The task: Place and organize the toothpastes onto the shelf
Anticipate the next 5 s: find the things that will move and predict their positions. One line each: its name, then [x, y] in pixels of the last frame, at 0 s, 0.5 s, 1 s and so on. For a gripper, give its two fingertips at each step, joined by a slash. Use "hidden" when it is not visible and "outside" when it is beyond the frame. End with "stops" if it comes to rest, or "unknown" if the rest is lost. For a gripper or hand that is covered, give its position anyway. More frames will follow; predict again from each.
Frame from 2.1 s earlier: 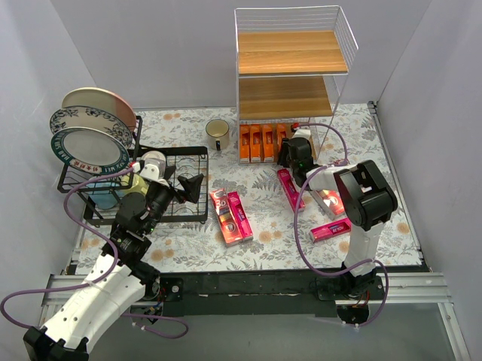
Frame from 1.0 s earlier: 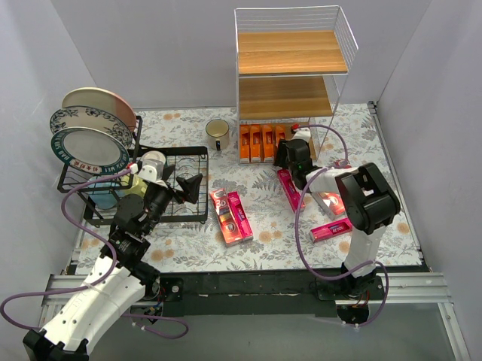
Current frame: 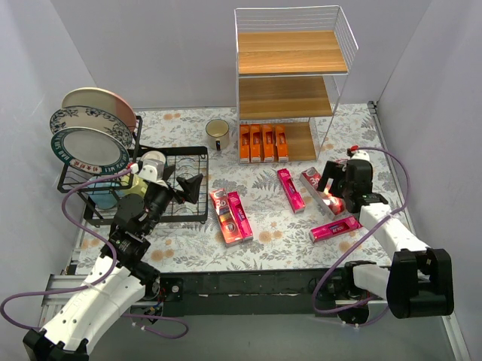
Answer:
red 3D toothpaste box: [322, 193] [322, 193] [322, 193] [322, 193] [321, 186] [312, 148] [289, 121] [267, 98] [252, 98] [248, 99] [247, 99]
robot's right gripper: [319, 182]/[342, 188] [308, 200]/[329, 204] [310, 208]/[330, 211] [308, 214]/[326, 216] [310, 211]/[327, 212] [310, 178]/[328, 176] [285, 142]/[303, 138] [262, 116]/[278, 114] [246, 112]/[265, 110] [241, 111]/[257, 109] [237, 113]/[256, 109]

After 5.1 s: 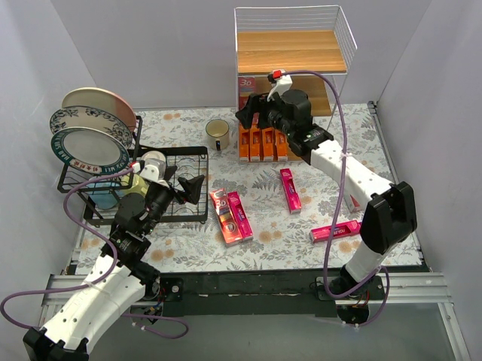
red 3D toothpaste box: [351, 184] [351, 184] [351, 184] [351, 185] [341, 186] [321, 188] [317, 186] [317, 185] [317, 167] [310, 130] [296, 104]
robot's right gripper: [236, 113]/[256, 109] [248, 127]/[269, 116] [291, 183]/[315, 179] [345, 168]/[366, 180] [337, 172]/[356, 181] [306, 185]/[326, 188] [306, 199]/[327, 201] [309, 203]/[324, 205] [311, 196]/[326, 196] [308, 157]/[324, 155] [290, 124]/[306, 122]

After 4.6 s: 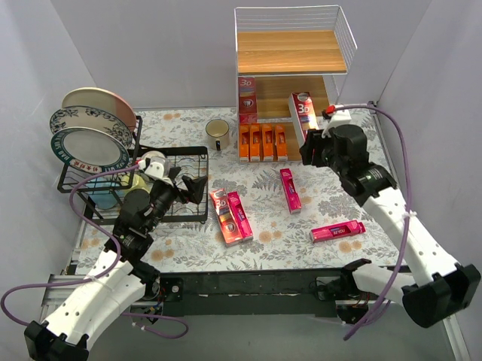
red 3D toothpaste box: [305, 122] [292, 98] [279, 96] stops
robot's right gripper: [301, 148]/[317, 146] [285, 116]/[301, 114] [275, 115]/[291, 112] [275, 113]/[295, 112] [279, 114]/[291, 114] [274, 110]/[289, 110] [264, 108]/[289, 109] [269, 124]/[296, 119] [249, 217]/[264, 200] [244, 243]/[254, 222] [251, 229]/[265, 210]

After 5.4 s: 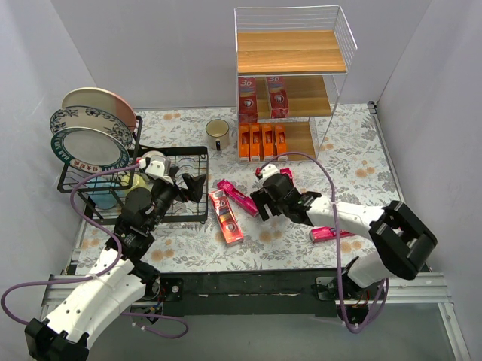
red 3D toothpaste box: [226, 217] [224, 217] [220, 217] [221, 217] [221, 217] [222, 217] [230, 214] [235, 210] [234, 210] [234, 210] [241, 203]
robot's left gripper: [178, 167]/[205, 174] [177, 167]/[204, 174] [175, 167]/[202, 173] [184, 172]/[210, 173] [208, 225]/[233, 223] [204, 234]/[230, 231] [233, 225]/[258, 224] [226, 197]/[252, 198] [182, 164]/[209, 160] [169, 164]/[197, 159] [167, 163]/[196, 158]
robot's right gripper: [262, 209]/[282, 197] [236, 234]/[251, 215] [229, 233]/[244, 213] [247, 215]/[267, 199] [266, 207]/[288, 196] [266, 205]/[289, 195] [269, 207]/[291, 196] [260, 221]/[277, 204] [244, 228]/[258, 209] [242, 233]/[255, 216] [250, 228]/[260, 216]

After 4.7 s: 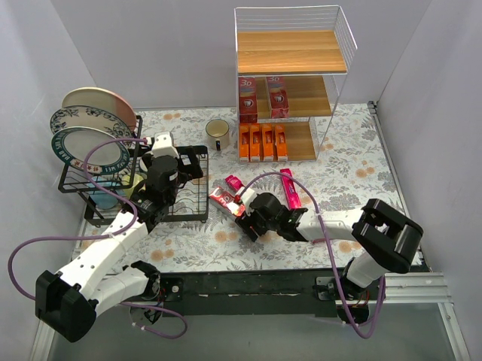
red 3D toothpaste box: [234, 210] [244, 199] [274, 147] [312, 102] [311, 95] [310, 94] [310, 94] [310, 96] [310, 96] [315, 96] [318, 96]
robot's right gripper: [244, 230]/[255, 215] [255, 224]/[265, 212] [282, 177]/[297, 167] [312, 134]/[330, 128] [306, 115]/[324, 111] [303, 113]/[321, 111] [303, 112]/[321, 110] [302, 112]/[324, 110] [306, 115]/[324, 114] [309, 110]/[327, 110] [313, 109]/[331, 109]

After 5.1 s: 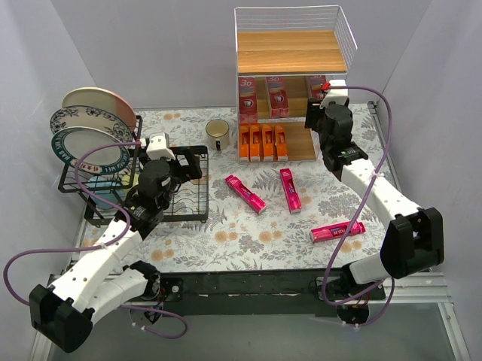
robot's right gripper: [313, 109]/[332, 109] [310, 109]/[334, 108] [296, 108]/[324, 103] [268, 111]/[295, 107] [264, 102]/[288, 99] [272, 103]/[290, 102] [279, 104]/[295, 104] [274, 103]/[300, 102] [265, 154]/[287, 141] [258, 216]/[272, 201] [255, 216]/[268, 202]

